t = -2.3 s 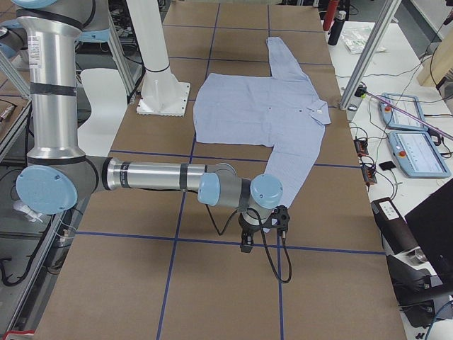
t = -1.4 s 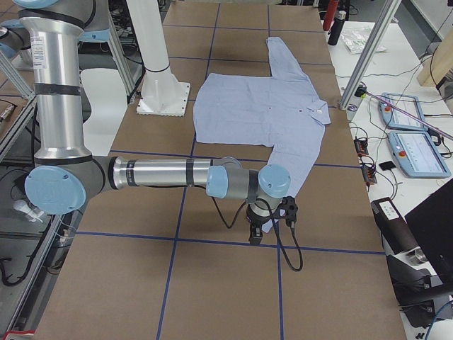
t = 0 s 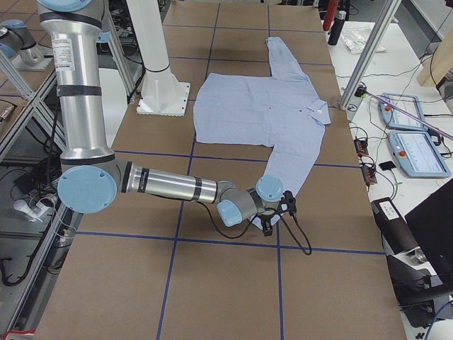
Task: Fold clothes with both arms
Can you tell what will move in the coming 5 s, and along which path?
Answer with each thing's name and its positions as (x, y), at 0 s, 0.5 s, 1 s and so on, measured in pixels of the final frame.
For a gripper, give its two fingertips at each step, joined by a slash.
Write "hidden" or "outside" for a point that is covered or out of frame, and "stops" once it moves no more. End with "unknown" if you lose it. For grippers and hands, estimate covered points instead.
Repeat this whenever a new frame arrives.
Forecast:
light blue long-sleeved shirt: (267, 120) (267, 120) (267, 120) (267, 120) (267, 120) (267, 118) (266, 116) (265, 113) (265, 110) stops
robot's right gripper: (260, 209)/(265, 230) (257, 209)/(262, 229) (255, 213)/(259, 232) (256, 217)/(259, 227) (262, 215)/(263, 220) (268, 210)/(268, 211) (277, 179)/(278, 179) (295, 126)/(295, 127) (304, 82)/(305, 83) (305, 76)/(305, 76) (307, 71)/(307, 71)

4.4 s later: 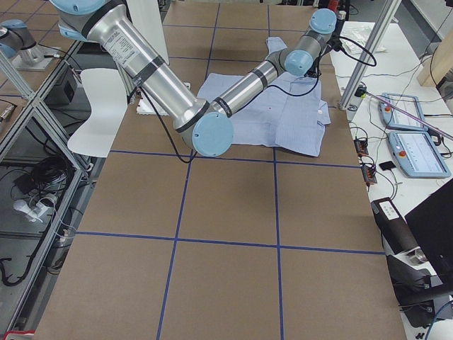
robot's left gripper: outside/(261, 3) outside/(260, 3) outside/(260, 3) outside/(259, 4) outside/(259, 4) outside/(259, 4) outside/(260, 4) (267, 1)/(264, 7) (268, 18)/(268, 24) (275, 26)/(276, 33) (274, 33)/(275, 39)
robot's right gripper: (305, 76)/(305, 76) (307, 72)/(307, 73) (306, 69)/(306, 69) (299, 75)/(299, 75) (296, 85)/(296, 85) (291, 84)/(292, 85) (286, 77)/(292, 82) (283, 66)/(290, 76) (286, 68)/(290, 79) (282, 81)/(288, 92) (279, 89)/(286, 100)

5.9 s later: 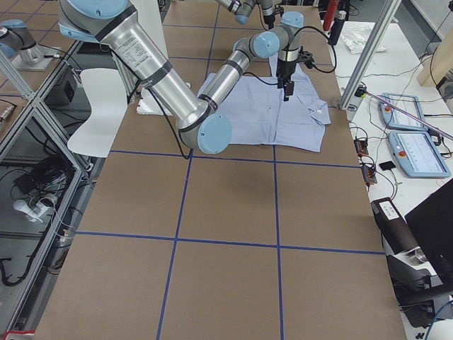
robot's left gripper: (272, 36)/(273, 41) (272, 37)/(272, 42) (272, 39)/(272, 42) (272, 40)/(272, 42) (273, 41)/(273, 41) (278, 31)/(278, 31) (289, 16)/(289, 16) (293, 22)/(293, 22) (292, 49)/(292, 49) (296, 60)/(296, 60) (291, 69)/(292, 69)
robot's right gripper: (279, 89)/(285, 101) (279, 90)/(285, 101) (279, 91)/(285, 103) (279, 92)/(285, 103) (279, 92)/(285, 104) (276, 100)/(282, 113) (268, 127)/(272, 142) (261, 152)/(267, 169) (260, 155)/(265, 172) (261, 158)/(265, 176) (261, 160)/(265, 177)

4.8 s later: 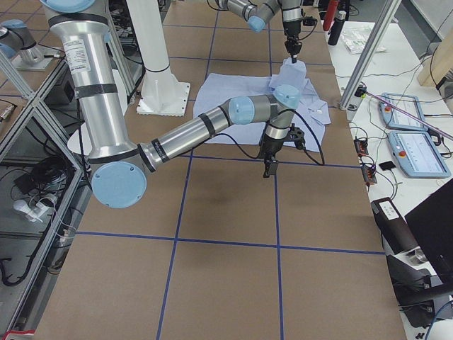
robot's left gripper: (293, 64)/(294, 64) (285, 82)/(285, 82) (270, 102)/(270, 102) (268, 111)/(269, 111) (262, 110)/(266, 113) (262, 98)/(265, 102) (257, 74)/(260, 78) (256, 68)/(259, 73) stops
robot's right gripper: (261, 159)/(265, 177) (260, 160)/(265, 178) (261, 160)/(265, 178) (262, 158)/(266, 176) (263, 154)/(268, 172) (262, 143)/(265, 161) (247, 134)/(247, 151) (222, 127)/(220, 141) (204, 128)/(203, 142) (198, 131)/(197, 143) (198, 133)/(197, 145)

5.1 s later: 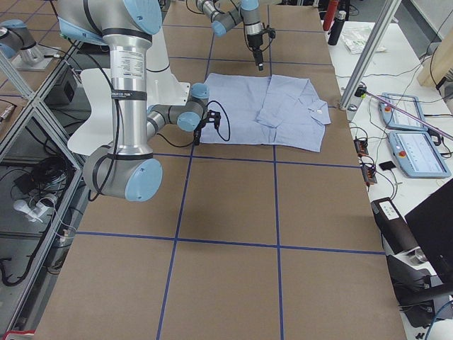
robot's left gripper: (258, 66)/(261, 71) (259, 66)/(261, 71) (259, 66)/(262, 70) (259, 66)/(262, 70) (259, 65)/(262, 70) (259, 65)/(262, 70) (259, 65)/(262, 70) (256, 64)/(259, 69) (236, 63)/(237, 69) (221, 69)/(221, 75) (214, 72)/(214, 78)
robot's right gripper: (198, 134)/(197, 145) (198, 136)/(197, 145) (198, 135)/(197, 143) (198, 137)/(197, 145) (198, 138)/(197, 144) (198, 139)/(197, 142) (197, 139)/(197, 139) (198, 135)/(198, 135) (199, 131)/(199, 131) (200, 129)/(200, 129) (201, 127)/(201, 127)

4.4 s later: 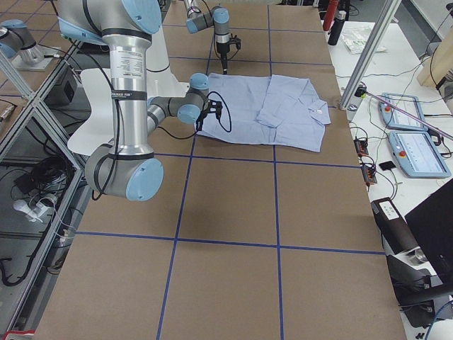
light blue long-sleeved shirt: (261, 111) (261, 111) (261, 111) (261, 111) (261, 111) (261, 111) (261, 111) (261, 111) (260, 110) (254, 106) (251, 104)
robot's left gripper: (223, 68)/(224, 74) (215, 71)/(216, 77) (213, 73)/(213, 77) (212, 73)/(213, 76) (212, 73)/(213, 76) (212, 73)/(212, 76) (212, 73)/(212, 76) (211, 75)/(211, 75) (211, 72)/(211, 73) (206, 63)/(206, 63) (195, 56)/(195, 56)
robot's right gripper: (200, 130)/(200, 130) (201, 127)/(201, 127) (202, 126)/(202, 126) (202, 126)/(202, 126) (202, 127)/(202, 127) (202, 127)/(202, 127) (202, 127)/(202, 127) (202, 127)/(202, 127) (202, 125)/(202, 125) (196, 118)/(196, 118) (187, 109)/(187, 110)

